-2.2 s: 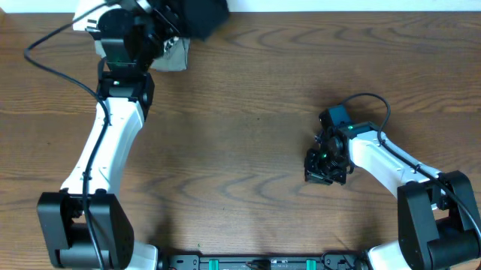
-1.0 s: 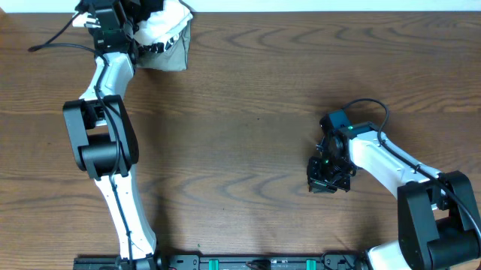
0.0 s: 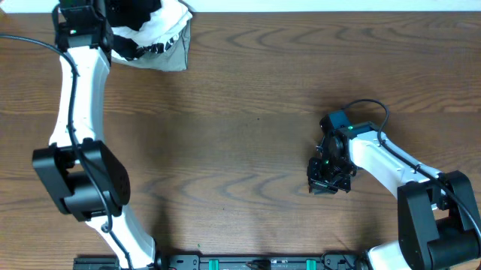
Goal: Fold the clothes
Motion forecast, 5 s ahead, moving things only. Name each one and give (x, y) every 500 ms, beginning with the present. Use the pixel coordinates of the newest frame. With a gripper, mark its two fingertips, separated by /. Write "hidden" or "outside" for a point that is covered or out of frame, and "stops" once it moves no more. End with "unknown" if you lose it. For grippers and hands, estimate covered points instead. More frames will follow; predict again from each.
folded black garment: (129, 11) (127, 11) (122, 12) (116, 13) (111, 15) stops
robot's left gripper: outside outside outside outside outside outside (44, 94)/(108, 86) (94, 186)/(149, 194) (130, 198)/(173, 203) (142, 195)/(179, 194) (142, 195)/(179, 194)
robot's right gripper: (311, 191)/(314, 192) (311, 191)/(314, 192) (311, 191)/(314, 192) (310, 190)/(314, 191) (309, 191)/(313, 192) (312, 180)/(315, 181) (321, 145)/(337, 148) (344, 167)/(372, 167) (364, 180)/(406, 181) (373, 174)/(417, 178) (373, 174)/(417, 179)

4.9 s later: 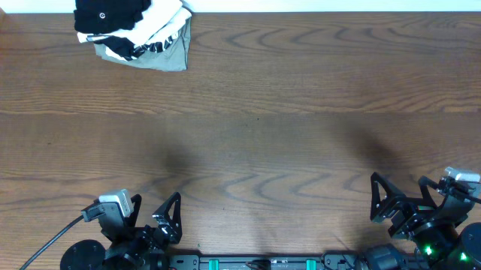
robot's left gripper: (142, 195)/(179, 194) (142, 195)/(179, 194) (142, 194)/(179, 194) (142, 194)/(179, 194) (142, 194)/(179, 194) (142, 194)/(179, 194) (142, 194)/(179, 194) (142, 194)/(179, 194) (142, 194)/(179, 194) (142, 194)/(179, 194) (138, 162)/(178, 167)
robot's right gripper: (373, 173)/(418, 178) (374, 179)/(419, 185) (389, 173)/(435, 188) (393, 163)/(434, 177) (382, 140)/(423, 146) (368, 140)/(410, 140) (360, 144)/(401, 146) (355, 149)/(395, 150) stops

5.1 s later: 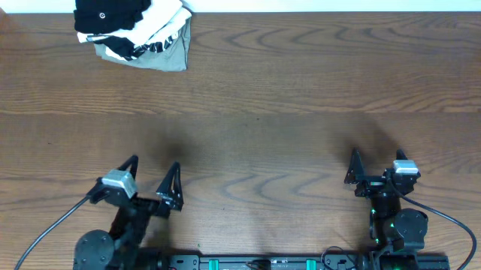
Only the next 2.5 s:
robot's left gripper: (138, 154)/(178, 161) (133, 147)/(171, 148) (122, 153)/(159, 146) stops

